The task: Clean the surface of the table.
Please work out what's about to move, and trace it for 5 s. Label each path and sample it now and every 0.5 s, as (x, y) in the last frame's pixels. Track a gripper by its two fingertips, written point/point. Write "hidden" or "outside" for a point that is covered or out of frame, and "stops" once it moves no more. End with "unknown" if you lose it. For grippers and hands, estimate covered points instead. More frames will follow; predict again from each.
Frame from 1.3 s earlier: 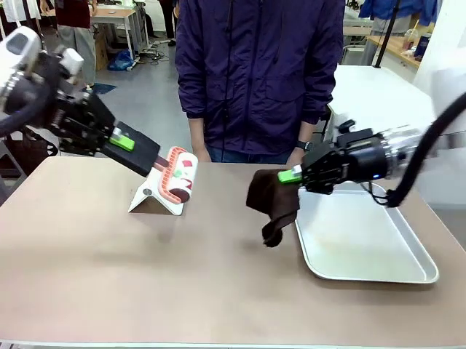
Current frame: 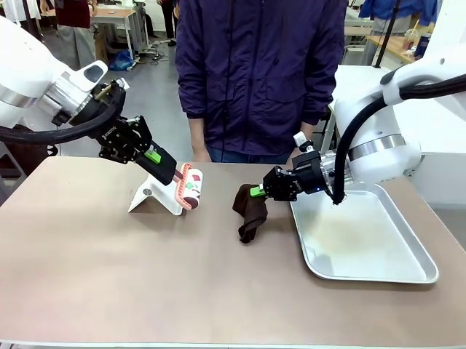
pink lint roller with black handle: (174, 178) (175, 179) (173, 179) (168, 181) (167, 182) stops
dark brown cloth: (250, 211) (251, 212) (253, 216) (255, 219) stops
robot's left gripper: (159, 162)/(153, 166) (161, 163)/(155, 167) (163, 163)/(157, 167) (160, 165)/(153, 168) (159, 167)/(153, 170) (157, 167)/(150, 170) (157, 167)/(150, 170) (159, 162)/(138, 173) (152, 155)/(126, 168) (132, 147)/(104, 165) (85, 169)/(70, 195)
robot's right gripper: (253, 196)/(252, 194) (254, 196)/(252, 194) (259, 204)/(257, 203) (262, 209)/(260, 207) (261, 209)/(259, 207) (259, 208)/(258, 207) (259, 208)/(257, 206) (267, 212)/(252, 199) (268, 212)/(252, 198) (274, 211)/(257, 195) (305, 202)/(298, 179)

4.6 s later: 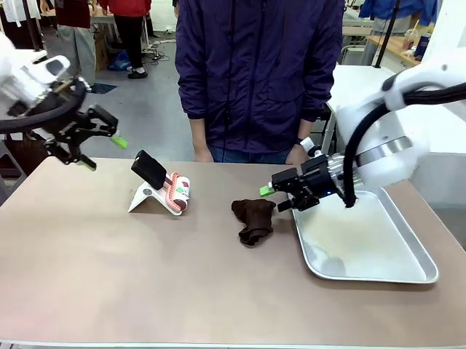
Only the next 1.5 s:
robot's left gripper: (125, 149)/(98, 168) (72, 174)/(62, 202) (56, 170)/(67, 198) (54, 174)/(64, 202)
robot's right gripper: (277, 209)/(261, 193) (312, 201)/(309, 177) (338, 197)/(349, 171) (339, 199)/(349, 173)

